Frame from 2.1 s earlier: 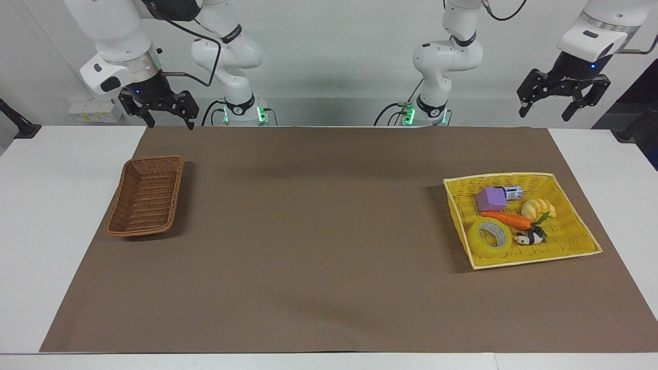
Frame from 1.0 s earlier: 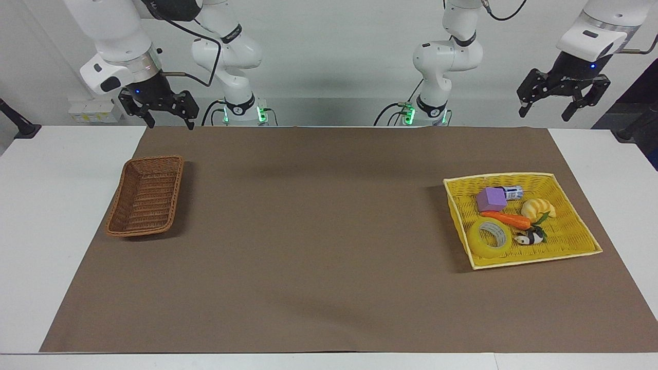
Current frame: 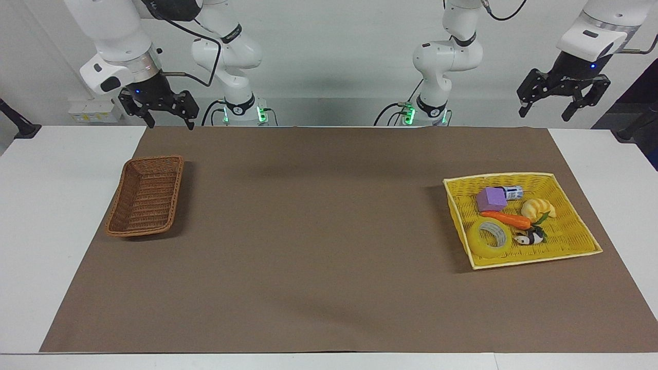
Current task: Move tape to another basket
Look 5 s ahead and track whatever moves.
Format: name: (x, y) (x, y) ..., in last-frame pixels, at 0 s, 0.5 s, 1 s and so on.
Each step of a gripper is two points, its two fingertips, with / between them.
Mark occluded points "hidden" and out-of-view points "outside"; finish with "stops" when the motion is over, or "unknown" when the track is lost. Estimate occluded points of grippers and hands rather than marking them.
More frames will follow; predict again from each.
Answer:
yellow tape roll: (489, 237) (489, 237) (489, 237) (489, 237) (489, 237) (489, 237) (489, 237) (489, 233) (449, 219) (397, 214) (360, 209)
robot's left gripper: (527, 117)/(568, 120) (523, 143)/(562, 145) (502, 185)/(537, 188) (504, 208)/(537, 211) (497, 227)/(527, 229) (493, 232)/(522, 234) (501, 236)/(508, 237) (507, 234)/(515, 234) (468, 221)/(476, 222) (406, 217)/(413, 218) (370, 211)/(377, 212)
robot's right gripper: (154, 125)/(190, 127) (154, 125)/(190, 127) (154, 125)/(190, 127) (154, 125)/(190, 127) (156, 125)/(192, 127) (158, 129)/(194, 131) (173, 139)/(205, 136) (209, 155)/(236, 144) (252, 173)/(274, 160) (286, 184)/(307, 171) (310, 199)/(329, 188)

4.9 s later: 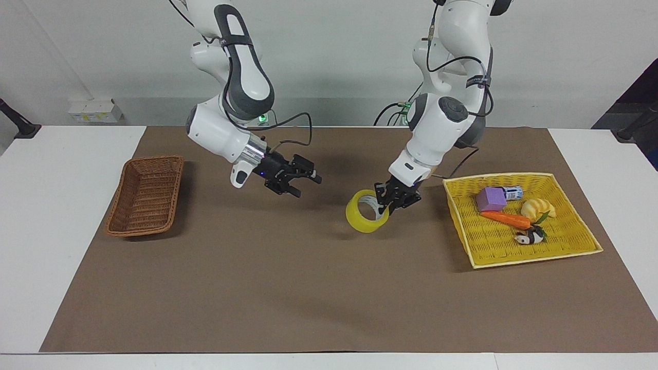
yellow tape roll: (367, 211) (345, 206) (335, 205) (337, 205) (338, 205) (338, 206) (322, 211) (293, 219) (271, 223) (221, 210) (178, 191)
robot's left gripper: (380, 213)/(386, 214) (359, 210)/(365, 211) (349, 207)/(355, 208) (351, 207)/(357, 209) (346, 205)/(361, 209) (362, 205)/(389, 209) (433, 202)/(465, 205) (503, 169)/(542, 173) (514, 149)/(555, 153) (516, 143)/(557, 146) (516, 143)/(557, 146)
robot's right gripper: (301, 195)/(320, 182) (317, 210)/(335, 199) (321, 215)/(336, 203) (327, 217)/(338, 211) (329, 217)/(339, 212) (328, 218)/(339, 213) (316, 223)/(328, 218) (279, 231)/(289, 226) (245, 235)/(256, 231) (204, 221)/(218, 217) (158, 200)/(175, 198)

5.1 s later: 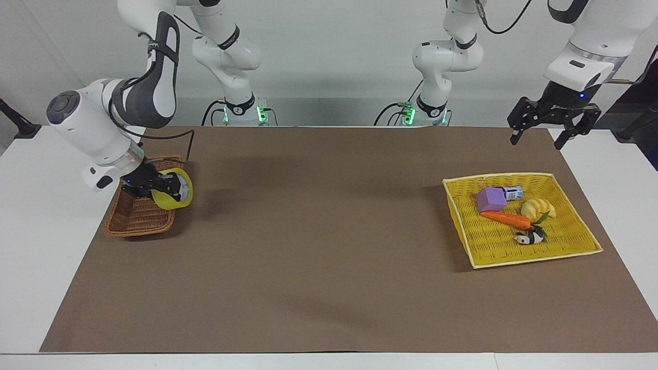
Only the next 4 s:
yellow tape roll: (172, 188) (141, 176) (139, 176) (150, 181) stops
robot's right gripper: (151, 197)/(169, 195) (118, 184)/(136, 183) (136, 193)/(153, 192) (124, 190)/(155, 190) (109, 184)/(143, 185) (119, 167)/(156, 172) (163, 156)/(200, 160) (154, 139)/(192, 140) (153, 138)/(191, 138)

